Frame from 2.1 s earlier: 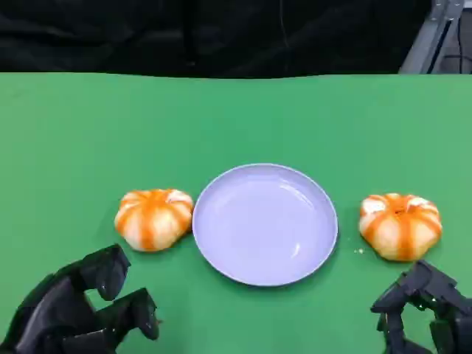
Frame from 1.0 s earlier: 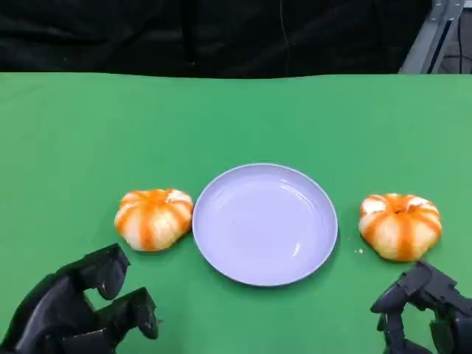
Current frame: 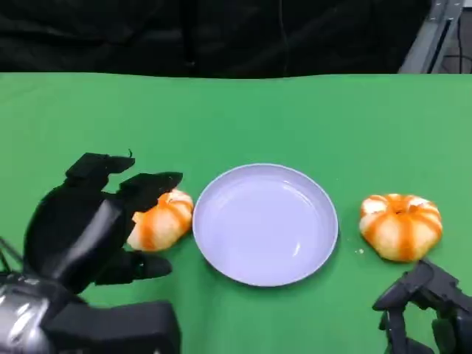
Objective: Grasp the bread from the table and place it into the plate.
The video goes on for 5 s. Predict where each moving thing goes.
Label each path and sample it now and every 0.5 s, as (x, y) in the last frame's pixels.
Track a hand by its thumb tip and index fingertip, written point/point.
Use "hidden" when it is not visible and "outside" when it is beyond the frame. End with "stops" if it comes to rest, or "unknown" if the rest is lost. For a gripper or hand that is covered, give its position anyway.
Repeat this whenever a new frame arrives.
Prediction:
orange striped bread roll: (154, 219) (154, 219) (154, 219) (154, 219) (155, 218) (158, 213) (169, 192) (178, 175) (182, 170) (185, 165) (196, 162)
left robot hand: (170, 268)/(181, 176) (165, 251)/(176, 172) (158, 247)/(168, 187) (155, 246)/(168, 197) (156, 245)/(169, 198) (158, 240)/(168, 196) (168, 224)/(174, 174) (178, 211)/(179, 156) (183, 205)/(183, 151) (188, 200)/(187, 147) (199, 198)/(199, 145)

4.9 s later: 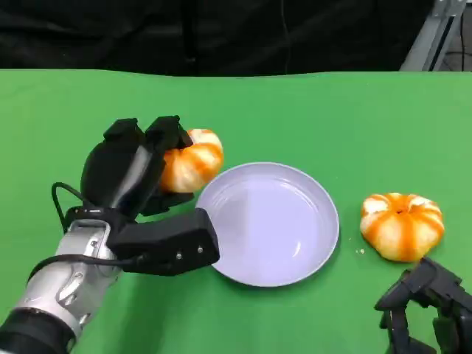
orange striped bread roll: (187, 161) (229, 169) (269, 188) (291, 203) (294, 206) (294, 208) (294, 209) (292, 209) (290, 213) (287, 222) (284, 231)
left robot hand: (192, 196)/(191, 144) (227, 207)/(231, 152) (262, 224)/(272, 171) (281, 238)/(296, 188) (285, 241)/(299, 192) (285, 243)/(299, 193) (284, 243)/(299, 194) (283, 243)/(298, 194) (282, 244)/(296, 193) (280, 244)/(293, 188) (278, 245)/(289, 184)

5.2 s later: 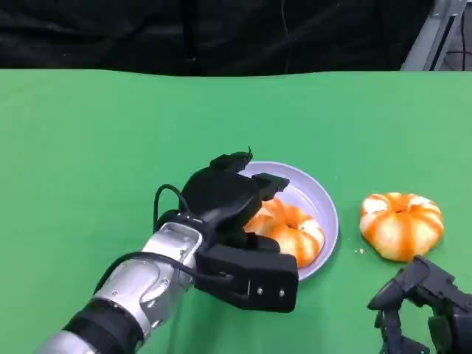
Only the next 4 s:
left robot hand: (277, 245)/(288, 182) (271, 225)/(286, 171) (241, 221)/(263, 189) (190, 249)/(207, 240) (166, 277)/(167, 266) (151, 296)/(151, 286) (136, 315)/(134, 305) (124, 327)/(123, 317) (122, 330)/(120, 319)

